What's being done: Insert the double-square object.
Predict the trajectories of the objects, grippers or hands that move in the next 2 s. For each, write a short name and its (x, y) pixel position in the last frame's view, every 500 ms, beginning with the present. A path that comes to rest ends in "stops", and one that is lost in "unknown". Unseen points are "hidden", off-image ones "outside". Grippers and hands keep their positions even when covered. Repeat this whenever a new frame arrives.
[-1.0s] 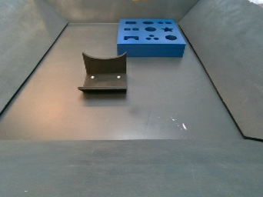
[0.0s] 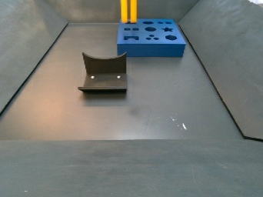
yellow double-square peg: (129, 1) (129, 5) (130, 9) (132, 13) (134, 15)

